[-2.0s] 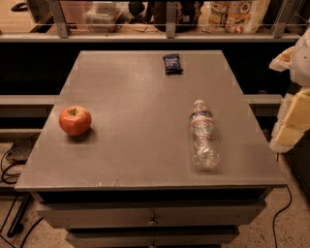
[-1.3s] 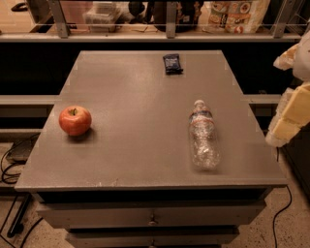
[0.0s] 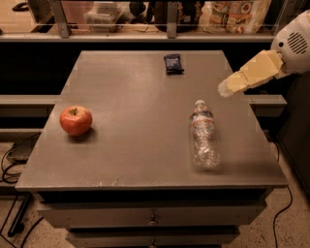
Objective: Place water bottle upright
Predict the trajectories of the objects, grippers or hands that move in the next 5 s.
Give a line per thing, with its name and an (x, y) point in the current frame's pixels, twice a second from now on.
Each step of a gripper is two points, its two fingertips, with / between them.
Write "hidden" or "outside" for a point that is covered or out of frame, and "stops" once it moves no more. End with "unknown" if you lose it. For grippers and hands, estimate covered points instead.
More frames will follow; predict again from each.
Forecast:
clear plastic water bottle: (203, 136) (203, 136) (203, 136) (203, 136) (203, 136) (203, 136) (203, 136) (209, 133) (215, 128) (216, 120) (219, 109)
robot gripper: (222, 90)/(266, 77) (209, 93)/(245, 82) (202, 109)/(239, 96) (194, 114)/(233, 100) (185, 118)/(228, 103) (178, 122)/(223, 105) (174, 127)/(222, 105) (185, 128)/(216, 111) (196, 125)/(214, 111) (197, 112)/(210, 100) (200, 99)/(210, 87)

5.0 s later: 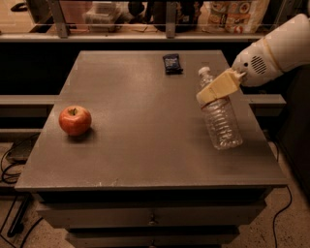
clear plastic water bottle: (219, 109) (221, 89) (219, 82) (214, 82) (210, 82) (198, 79) (187, 76) (186, 76) (186, 77) (189, 80) (192, 85)
robot gripper: (200, 99)/(210, 87) (204, 79)/(215, 63) (202, 75)/(213, 54) (197, 77)/(207, 51) (193, 80)/(202, 48) (184, 83)/(191, 42) (176, 85)/(184, 38) (175, 87)/(184, 38) (175, 88)/(184, 39) (179, 90)/(190, 43) (182, 95)/(195, 48)

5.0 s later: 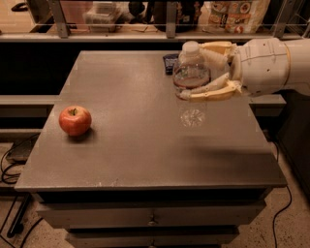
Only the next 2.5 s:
clear plastic water bottle: (192, 85) (195, 93) (196, 103) (195, 112) (195, 116) (196, 116)
robot gripper: (182, 95)/(195, 48) (185, 102)/(199, 58) (186, 110)/(200, 69) (186, 118)/(201, 80) (190, 138)/(202, 76) (196, 155)/(204, 69)

